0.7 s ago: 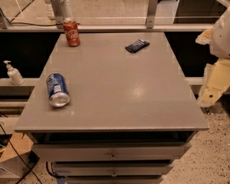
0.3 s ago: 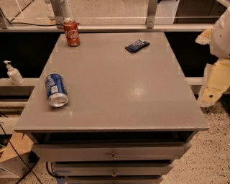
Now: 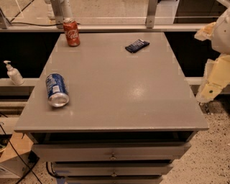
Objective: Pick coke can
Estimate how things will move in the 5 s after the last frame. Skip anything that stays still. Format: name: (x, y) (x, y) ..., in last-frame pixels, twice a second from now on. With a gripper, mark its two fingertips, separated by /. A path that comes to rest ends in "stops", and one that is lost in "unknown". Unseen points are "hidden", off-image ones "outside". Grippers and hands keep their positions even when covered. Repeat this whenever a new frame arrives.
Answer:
robot gripper: (199, 99)/(196, 36) (185, 89)/(181, 33) (175, 85)/(173, 31) (163, 82)/(165, 31) (141, 77)/(151, 32) (126, 73)/(142, 31) (125, 72)/(142, 31) (112, 66)/(132, 29) (100, 61)/(123, 28) (90, 56)/(114, 28) (88, 54)/(111, 28)

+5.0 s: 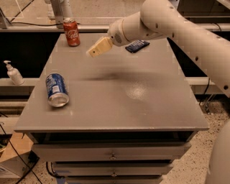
red coke can: (72, 32) (72, 32) (72, 32) (72, 32) (72, 32) (72, 32) (72, 32) (72, 32) (72, 32) (72, 30) (71, 25)
robot gripper: (88, 54)/(111, 28) (81, 53)/(104, 28) (76, 51)/(99, 29) (74, 50)/(96, 31) (72, 50)/(95, 32) (69, 50)/(91, 33) (65, 50)/(87, 33) (62, 48)/(84, 32) (61, 46)/(81, 32) (61, 42)/(79, 29) (62, 34)/(78, 23)

